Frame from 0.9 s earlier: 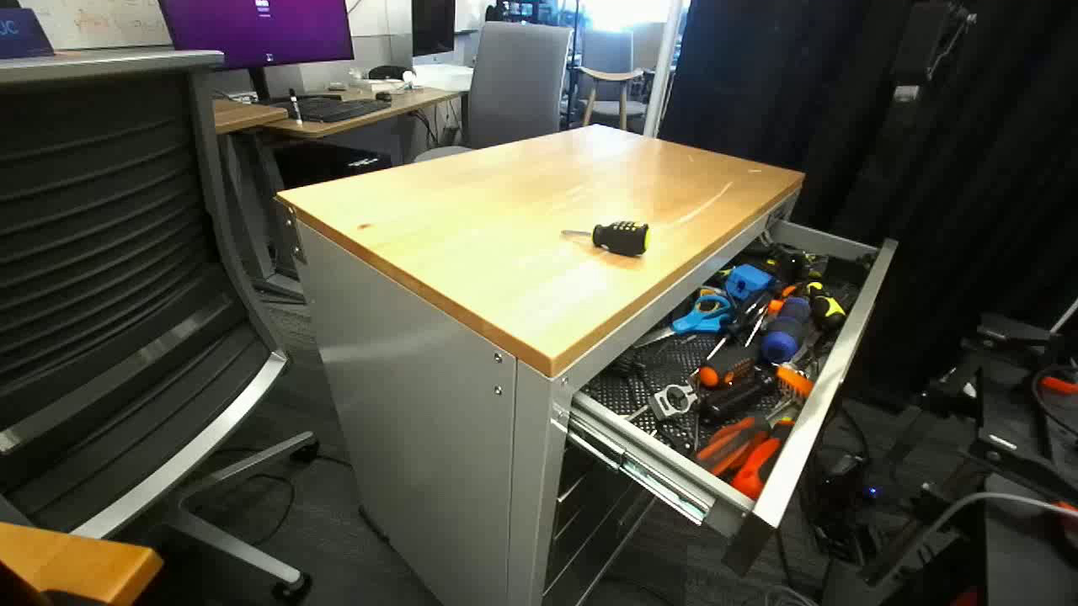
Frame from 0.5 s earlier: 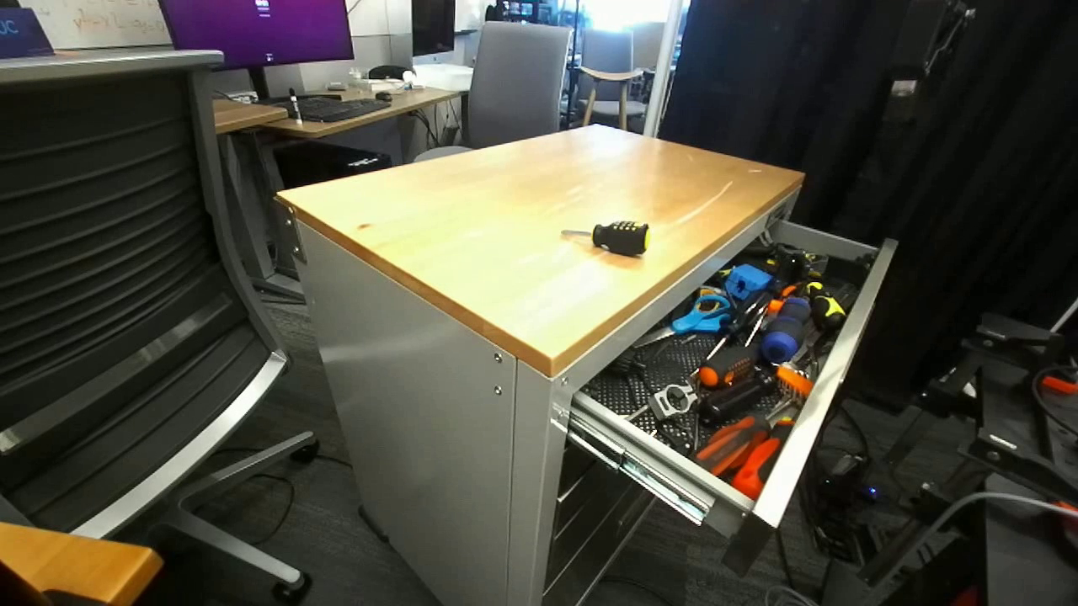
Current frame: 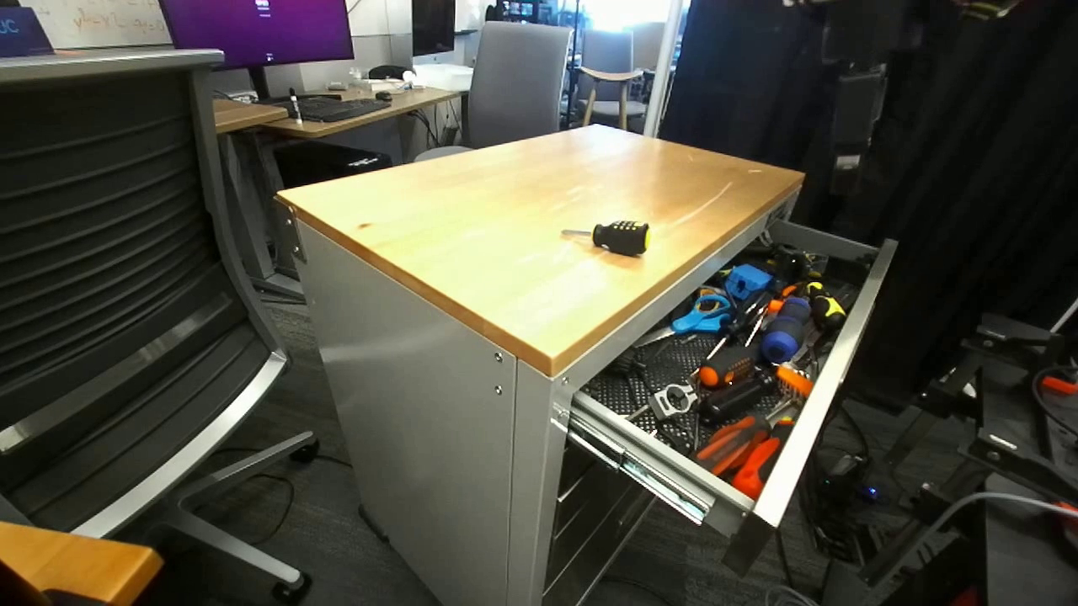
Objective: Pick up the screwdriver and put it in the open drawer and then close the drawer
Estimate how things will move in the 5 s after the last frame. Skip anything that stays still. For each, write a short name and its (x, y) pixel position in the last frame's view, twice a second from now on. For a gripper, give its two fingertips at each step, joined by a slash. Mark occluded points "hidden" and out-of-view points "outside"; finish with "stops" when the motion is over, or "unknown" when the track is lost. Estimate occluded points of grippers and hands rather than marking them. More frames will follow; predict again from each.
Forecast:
black and yellow stubby screwdriver: (613, 237) (613, 237) (617, 238) (625, 241) (647, 246) (762, 274) (760, 305) (748, 322) (746, 325) (746, 325) hidden
metal tool drawer: (738, 374) (738, 374) (738, 374) (738, 374) (738, 374) (738, 374) (738, 374) (738, 374) (738, 374) (720, 368) (681, 356)
gripper: (849, 174)/(843, 194) (731, 205)/(719, 242) (666, 211)/(640, 248) (625, 236)/(608, 258) (648, 250)/(644, 264) (783, 278)/(797, 294) (770, 259)/(798, 271) (772, 234)/(832, 261) (861, 286)/(899, 324) (879, 324)/(882, 339) (829, 323)/(829, 323)

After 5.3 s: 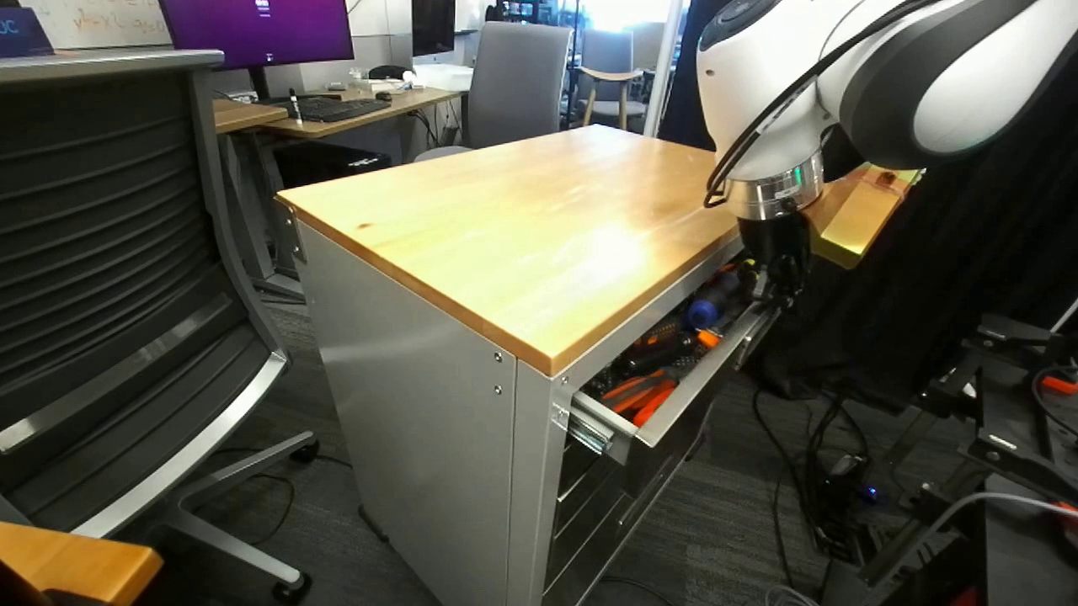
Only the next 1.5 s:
metal tool drawer: (660, 350) (622, 337) (610, 333) (610, 333)
gripper: (789, 311)/(789, 311) (738, 292)/(737, 293) (729, 290)/(722, 297) (758, 225)/(731, 261)

